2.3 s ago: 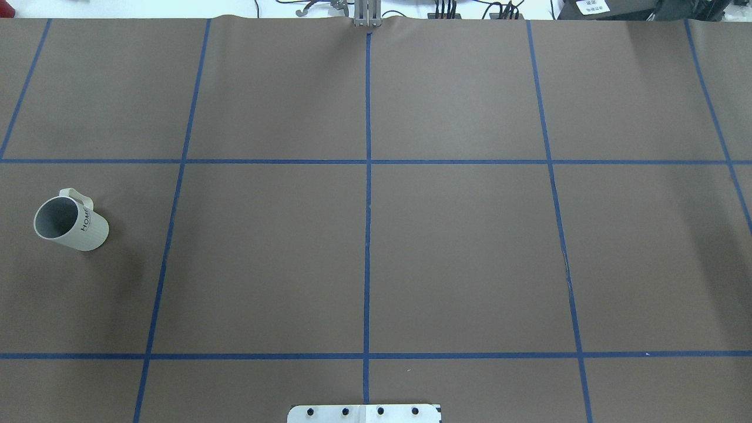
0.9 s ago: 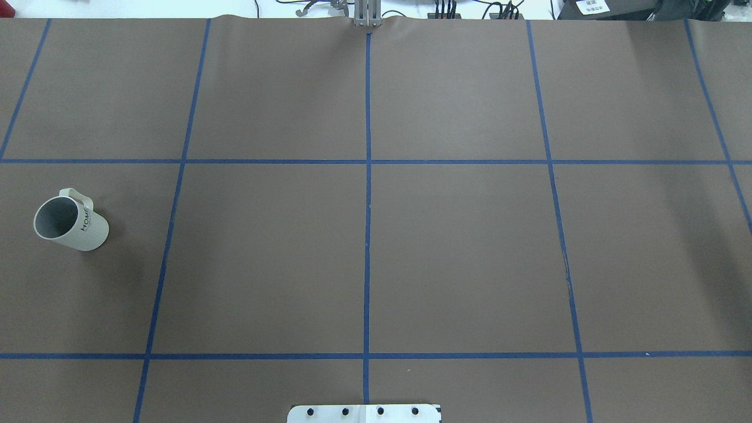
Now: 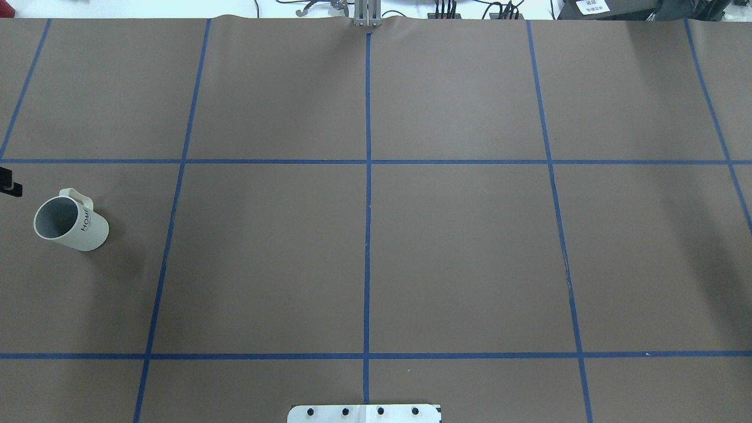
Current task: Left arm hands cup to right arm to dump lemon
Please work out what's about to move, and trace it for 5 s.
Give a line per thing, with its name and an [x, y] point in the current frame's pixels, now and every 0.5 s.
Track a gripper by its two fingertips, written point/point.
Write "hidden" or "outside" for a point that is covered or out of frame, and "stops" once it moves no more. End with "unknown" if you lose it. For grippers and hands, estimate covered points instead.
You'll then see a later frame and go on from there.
white mug: [72, 221] [72, 221] [72, 221] [72, 221] [78, 217] [94, 166] [136, 102] [196, 74] [283, 68] [319, 81] [351, 94]
robot's left gripper: outside/[22, 193] [2, 220]/[50, 212] [17, 226]/[63, 219] [33, 224]/[66, 219] [55, 225]/[56, 225] [66, 175]/[67, 175] [109, 109]/[111, 108] [169, 82]/[170, 81] [266, 82]/[267, 80] [296, 84]/[297, 83] [329, 93]/[331, 91]
robot's right gripper: outside outside outside outside outside outside [654, 75]/[692, 56] [536, 86]/[574, 60] [443, 114]/[480, 83] [390, 140]/[427, 107] [382, 148]/[419, 115]

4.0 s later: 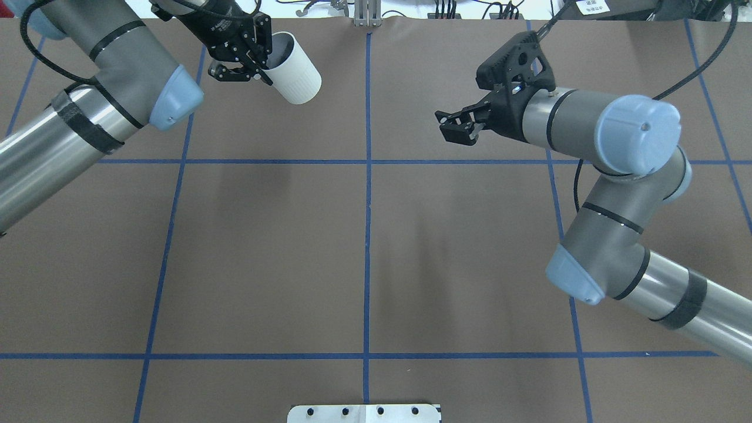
white mug: [289, 68] [321, 82] [353, 95] [381, 108] [388, 113] [394, 117] [400, 120] [404, 120] [408, 120] [476, 105] [578, 81]
robot's left gripper: [269, 82]/[270, 81] [297, 84]/[298, 82] [332, 94]/[333, 92] [361, 119]/[362, 117] [371, 129]/[372, 127] [376, 134]/[377, 132] [377, 134]/[378, 132] [369, 141]/[386, 127] [344, 137]/[386, 100] [307, 95]/[345, 55] [291, 84]/[327, 43]
robot's right gripper: [439, 116]/[475, 85] [388, 141]/[425, 108] [382, 148]/[419, 115] [381, 148]/[418, 115] [382, 148]/[419, 116] [382, 149]/[419, 116] [381, 150]/[418, 118] [383, 149]/[417, 124] [388, 149]/[423, 125] [437, 138]/[473, 114] [541, 109]/[582, 88]

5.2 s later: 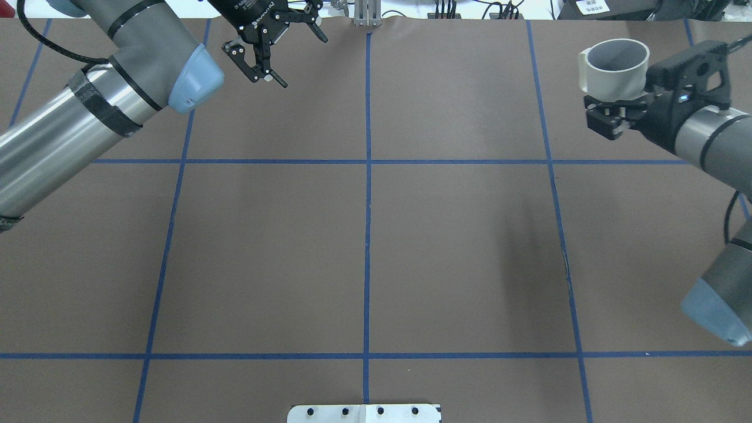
robot's left gripper: [286, 83]/[322, 42] [273, 79]/[308, 38] [272, 78]/[307, 36] [272, 76]/[307, 34] [268, 70]/[303, 27] [265, 64]/[300, 21] [265, 62]/[299, 18] [266, 57]/[301, 13] [267, 52]/[303, 6] [271, 48]/[308, 2] [275, 46]/outside
robot's right gripper: [589, 101]/[633, 82] [706, 106]/outside outside outside outside outside outside outside outside outside outside

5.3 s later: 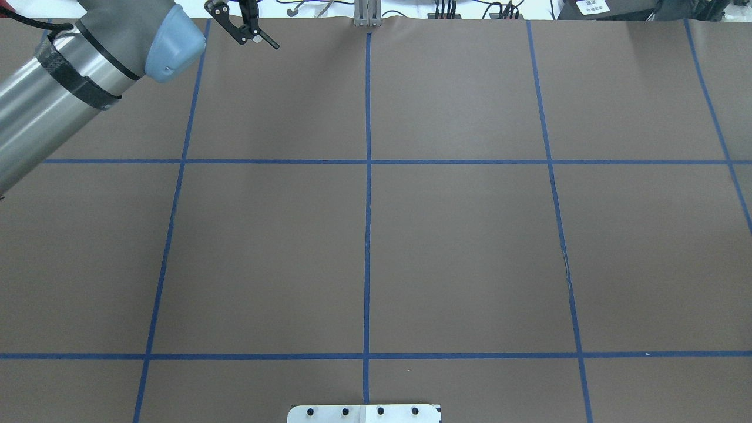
robot's left gripper: [278, 44]/outside [278, 45]/outside [278, 44]/outside [278, 42]/outside [279, 42]/outside [280, 44]/outside [280, 46]/outside [280, 47]/[318, 1] [281, 50]/[319, 4] [276, 48]/[314, 4] [265, 52]/[303, 11]

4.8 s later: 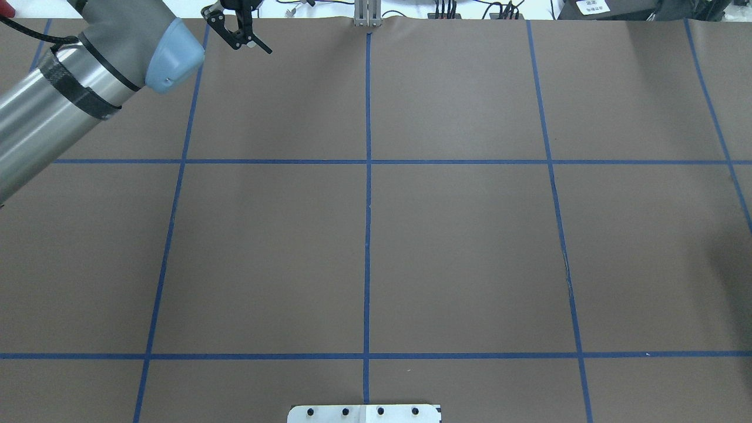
white mug: hidden hidden hidden [559, 8] [529, 26] [473, 58] [446, 72] [433, 81] [429, 87] stops
robot's left gripper: [271, 49]/[309, 6] [261, 53]/[299, 12] [248, 57]/[287, 19] [246, 63]/[285, 27] [261, 79]/[300, 45] [281, 90]/[322, 57] [317, 102]/[360, 69] [334, 93]/[377, 60] [349, 90]/[393, 58] [363, 93]/[403, 65] [378, 109]/[412, 86]
robot's right gripper: outside [743, 2]/outside [664, 3]/outside [575, 30]/[621, 14] [497, 60]/[540, 43] [453, 84]/[495, 66] [431, 94]/[472, 75] [422, 104]/[462, 85] [417, 109]/[457, 90] stops

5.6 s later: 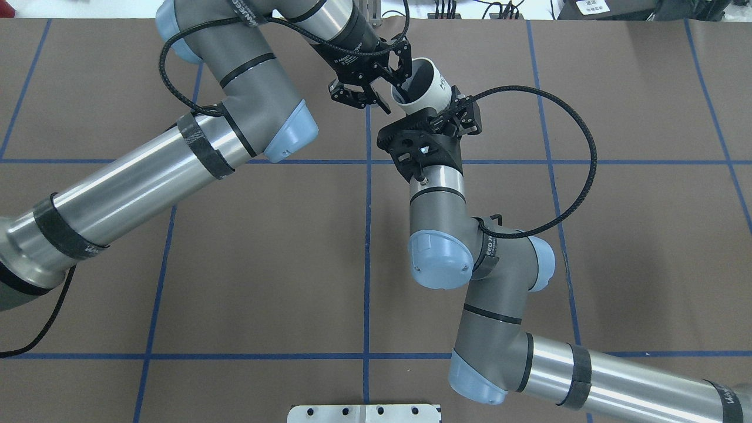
white mug: [424, 89] [424, 89] [423, 89] [422, 84] [413, 68] [377, 24] [282, 3] [202, 3] [124, 58] [50, 126] [46, 184]
robot's left gripper: [388, 109]/[407, 97] [391, 107]/[405, 98] [394, 103]/[402, 98] [396, 100]/[398, 99] [386, 76]/[388, 75] [346, 22]/[347, 21] outside outside [72, 36]/[75, 36] [20, 119]/[22, 119] [21, 189]/[23, 189]
robot's right gripper: [412, 111]/[452, 92] [412, 111]/[452, 92] [411, 111]/[452, 92] [406, 112]/[452, 91] [406, 115]/[452, 93] [404, 112]/[451, 91] [417, 78]/[466, 56] [461, 58]/[508, 45] [509, 68]/[554, 67] [589, 72]/[636, 77] [680, 90]/[728, 87]

